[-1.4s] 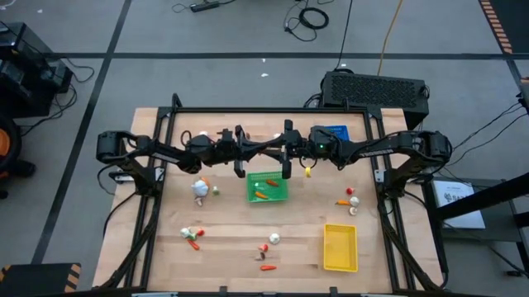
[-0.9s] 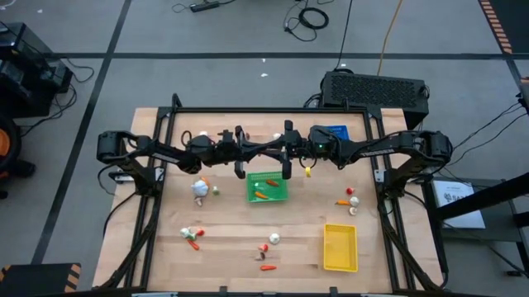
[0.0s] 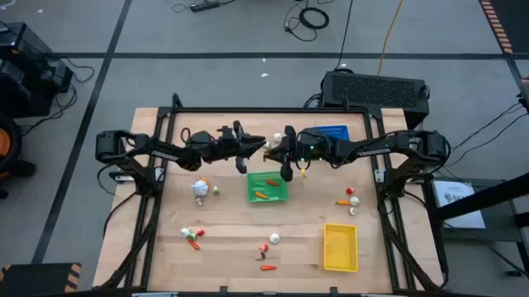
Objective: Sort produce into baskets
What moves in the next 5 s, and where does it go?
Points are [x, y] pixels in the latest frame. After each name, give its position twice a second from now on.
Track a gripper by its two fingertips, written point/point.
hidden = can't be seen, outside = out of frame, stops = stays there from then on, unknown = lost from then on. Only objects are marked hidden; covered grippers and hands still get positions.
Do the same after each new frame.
robot's left gripper: [265, 140]/[266, 143] [262, 143]/[262, 149] [224, 146]/[226, 152] [216, 151]/[219, 157] [203, 143]/[206, 148] [202, 146]/[199, 152] [202, 149]/[199, 155] [201, 150]/[198, 155] [203, 152]/[202, 152] [225, 166]/[225, 167] [252, 180]/[252, 180]
robot's right gripper: [264, 154]/[264, 153] [266, 174]/[266, 174] [258, 186]/[258, 185] [260, 185]/[261, 182] [263, 188]/[264, 180] [266, 189]/[267, 181] [269, 190]/[270, 182] [269, 190]/[270, 182] [269, 190]/[270, 182] [266, 189]/[267, 181] [255, 188]/[256, 180]

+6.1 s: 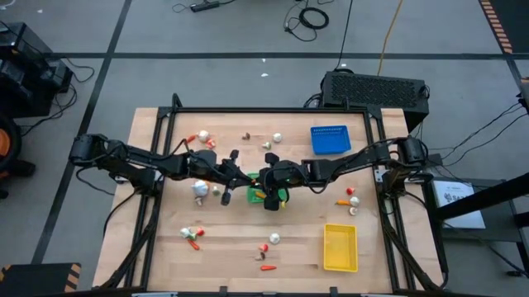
orange toy carrot: [342, 202] [342, 202] [342, 202] [342, 202] [342, 202] [342, 202] hidden hidden hidden [284, 187] [272, 190]
robot's left gripper: [255, 182]/[255, 183] [248, 175]/[248, 183] [224, 167]/[225, 177] [226, 168]/[227, 178] [238, 162]/[238, 173] [238, 167]/[237, 178] [239, 166]/[238, 178] [241, 168]/[241, 179] [235, 163]/[236, 173] [225, 153]/[227, 164] [228, 166]/[227, 178]
robot's right gripper: [250, 186]/[251, 184] [259, 189]/[259, 188] [265, 191]/[265, 190] [266, 192]/[267, 188] [276, 189]/[278, 181] [316, 205]/[319, 196] [340, 205]/[343, 198] [341, 208]/[343, 200] [335, 204]/[335, 204] [280, 189]/[280, 188] [268, 187]/[268, 186]

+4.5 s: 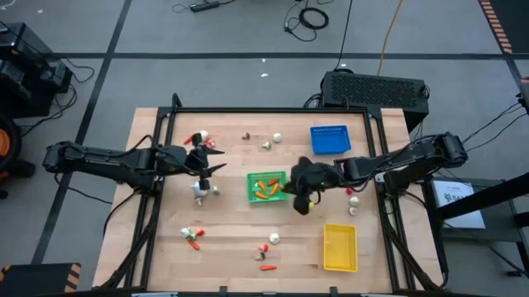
orange toy carrot: [284, 187] [272, 190] [265, 192] [265, 194] [265, 195] [265, 195] [265, 195] [265, 195] [265, 195] hidden hidden
red-orange toy carrot: [268, 267] [268, 267] [268, 267] [268, 267] [268, 267] [268, 267] [268, 267] [269, 267] [269, 267] [267, 245] [265, 217]
robot's left gripper: [225, 153]/[227, 164] [228, 166]/[227, 178] stops
robot's right gripper: [280, 189]/[280, 188] [268, 187]/[268, 186] [264, 188]/[265, 184] [268, 201]/[269, 194] [269, 251]/[268, 242] [271, 271]/[270, 263] [271, 274]/[271, 265] [270, 272]/[270, 263] [271, 270]/[272, 262] [274, 266]/[274, 265] [271, 239]/[271, 239]

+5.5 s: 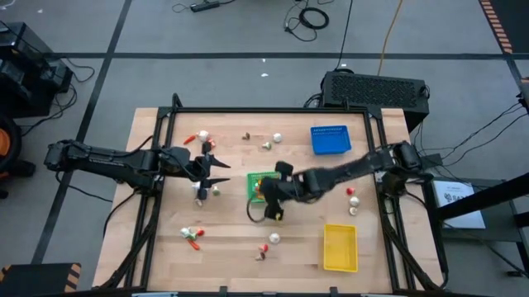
robot's left gripper: [231, 168]/[230, 179] [231, 169]/[230, 180] [226, 172]/[227, 182] [216, 205]/[214, 213] [206, 233]/[204, 238] [202, 243]/[200, 248] [199, 245]/[196, 250] [197, 245]/[194, 250] [197, 246]/[195, 248] [225, 230]/[224, 232] [257, 186]/[257, 188]
robot's right gripper: [265, 191]/[265, 191] [269, 186]/[270, 182] [269, 182]/[269, 177] [261, 181]/[261, 176] [258, 186]/[257, 181] [258, 186]/[257, 181] [257, 186]/[256, 181] [255, 186]/[254, 181] [255, 186]/[254, 181] [262, 187]/[261, 182] [276, 179]/[276, 174]

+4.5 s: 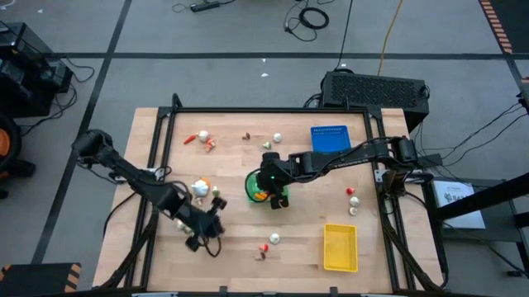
robot's left gripper: [225, 230]/[224, 232] [257, 186]/[257, 188] [267, 184]/[267, 186] [270, 177]/[269, 183] [247, 150]/[249, 161] [192, 131]/[198, 138] [185, 136]/[191, 143] [185, 138]/[190, 145] [187, 140]/[192, 146] stops
robot's right gripper: [262, 187]/[261, 182] [276, 179]/[276, 174] [285, 171]/[286, 166] [285, 171]/[286, 166] [285, 171]/[285, 166] [282, 171]/[282, 166] [282, 171]/[282, 166] [282, 171]/[282, 166] [282, 173]/[282, 168] stops

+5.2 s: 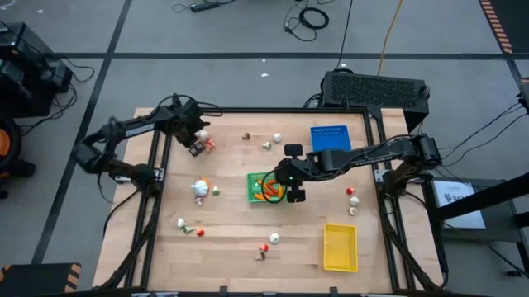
red-orange toy carrot: hidden [224, 154] [243, 172] hidden [273, 181] stops
robot's left gripper: [192, 143]/[192, 144] [223, 156]/[224, 157] [252, 184]/[252, 185] [263, 196]/[263, 196] [262, 186]/[262, 188] [259, 181]/[259, 188] [219, 166]/[218, 173] [206, 173]/[205, 179] [200, 177]/[200, 184] [204, 175]/[203, 182] [205, 177]/[204, 183]
robot's right gripper: [282, 176]/[281, 171] [280, 176]/[281, 171] [285, 178]/[285, 173] [295, 171]/[296, 166] [296, 174]/[297, 169] stops

